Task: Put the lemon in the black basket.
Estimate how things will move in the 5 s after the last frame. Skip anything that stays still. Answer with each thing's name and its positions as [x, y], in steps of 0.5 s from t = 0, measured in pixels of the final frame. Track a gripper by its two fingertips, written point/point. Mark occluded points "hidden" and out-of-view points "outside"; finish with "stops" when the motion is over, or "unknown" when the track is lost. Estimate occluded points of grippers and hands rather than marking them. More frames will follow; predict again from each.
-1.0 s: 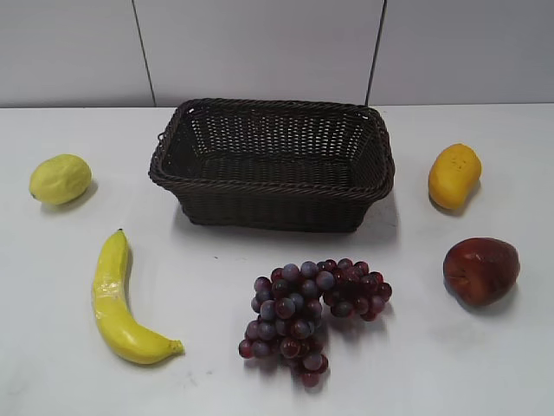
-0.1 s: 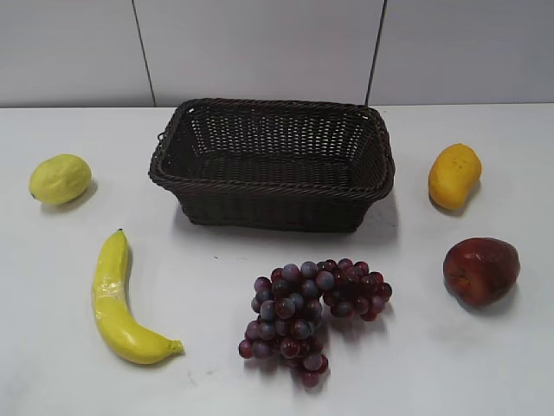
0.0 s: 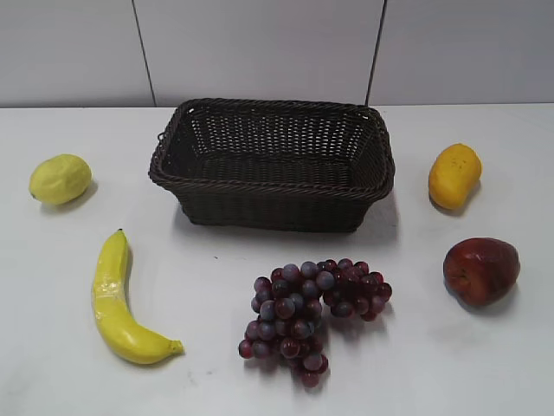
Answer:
yellow lemon: [61, 179] [61, 179] [61, 179] [61, 179] [61, 179] [59, 174] [53, 148] [124, 111] [245, 67] [267, 122] [267, 154]
robot's left gripper: outside outside outside outside [22, 112]/[59, 133] [56, 146]/[87, 167] [59, 171]/[83, 187] [94, 46]/[122, 65] [252, 26]/[278, 52] [275, 116]/[296, 139] [269, 138]/[292, 161]

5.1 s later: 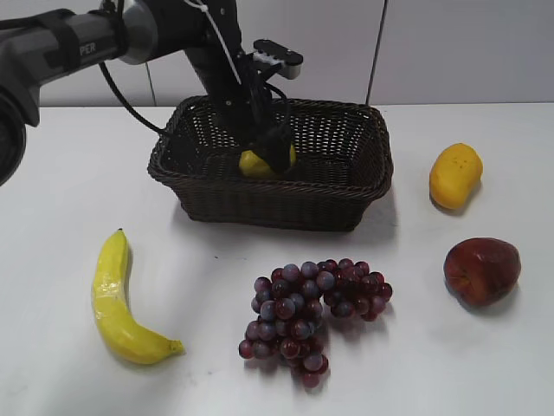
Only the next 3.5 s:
robot's left gripper: [270, 138]/[295, 163] [257, 78]/[285, 103] outside outside outside outside outside outside

